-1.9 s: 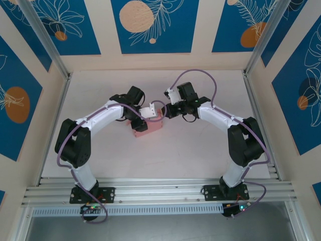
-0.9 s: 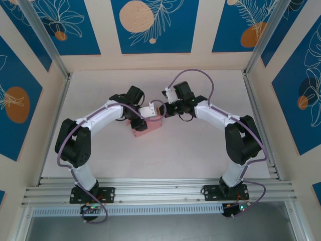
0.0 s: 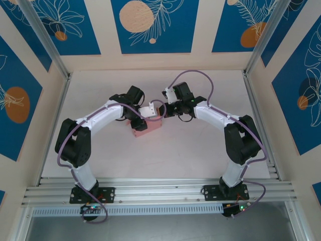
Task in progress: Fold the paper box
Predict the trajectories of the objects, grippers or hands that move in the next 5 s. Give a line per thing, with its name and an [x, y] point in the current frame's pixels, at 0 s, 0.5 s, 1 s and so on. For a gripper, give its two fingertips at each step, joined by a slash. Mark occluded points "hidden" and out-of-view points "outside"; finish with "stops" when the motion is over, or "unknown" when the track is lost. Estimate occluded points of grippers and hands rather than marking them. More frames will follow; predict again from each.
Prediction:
robot's left gripper: [143, 119]/[145, 127] [142, 119]/[144, 126] [141, 116]/[145, 127] [131, 114]/[135, 120] [128, 120]/[130, 122] [129, 123]/[129, 123] [133, 123]/[133, 123] [134, 119]/[135, 119] [130, 121]/[135, 122] [130, 121]/[131, 121] [131, 116]/[132, 117]

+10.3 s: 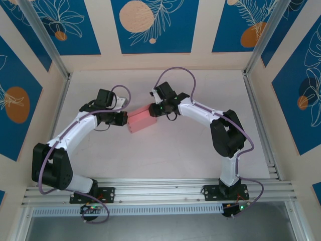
robot's right gripper: [151, 112]/[155, 111] [151, 112]/[155, 111] [151, 112]/[154, 111] [150, 113]/[156, 111] [151, 112]/[158, 110] [154, 109]/[159, 107] [155, 113]/[159, 111] [155, 111]/[159, 110] [157, 109]/[160, 108] [156, 107]/[162, 104] [156, 105]/[161, 102]

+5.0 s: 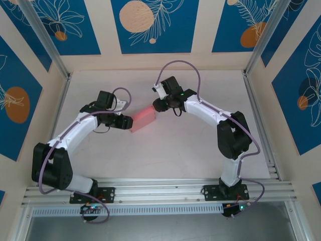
robot's left gripper: [123, 123]/[132, 125] [121, 114]/[130, 116] [127, 111]/[135, 118] [130, 114]/[137, 123] [132, 112]/[139, 122] [134, 113]/[140, 123] [135, 116]/[139, 124] [135, 115]/[138, 123] [135, 115]/[138, 122] [135, 115]/[138, 122] [136, 114]/[139, 120]
robot's right gripper: [156, 105]/[161, 102] [158, 109]/[162, 106] [157, 108]/[161, 104] [156, 112]/[160, 107] [156, 109]/[159, 105] [156, 105]/[159, 100] [156, 106]/[159, 101] [156, 106]/[159, 102] [156, 107]/[156, 106] stops

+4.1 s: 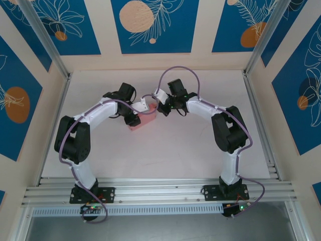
robot's left gripper: [135, 115]/[138, 122] [135, 115]/[138, 122] [137, 114]/[139, 119] [137, 114]/[139, 120] [136, 114]/[138, 120] [136, 114]/[138, 120] [136, 114]/[138, 120] [136, 114]/[138, 120] [137, 114]/[140, 122] [132, 99]/[142, 109] [124, 113]/[136, 112]
robot's right gripper: [156, 107]/[156, 107] [156, 107]/[156, 106] [155, 105]/[156, 104] [153, 103]/[154, 102] [154, 105]/[154, 104] [155, 107]/[156, 106] [157, 93]/[164, 91] [152, 100]/[160, 101] [152, 106]/[159, 106] stops

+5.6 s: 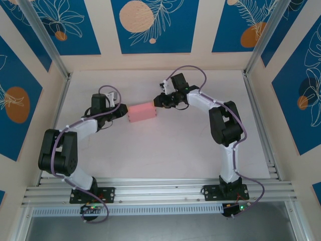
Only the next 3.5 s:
robot's left gripper: [126, 109]/[127, 109] [127, 109]/[127, 109] [125, 131]/[128, 130] [102, 125]/[117, 122] [93, 123]/[111, 124] [97, 119]/[114, 122] [97, 113]/[114, 115] [98, 114]/[115, 116]
robot's right gripper: [154, 105]/[156, 105] [155, 106]/[156, 106] [158, 125]/[161, 125] [170, 117]/[179, 117] [200, 115]/[218, 116] [207, 113]/[224, 114] [204, 113]/[220, 113] [202, 112]/[218, 112]

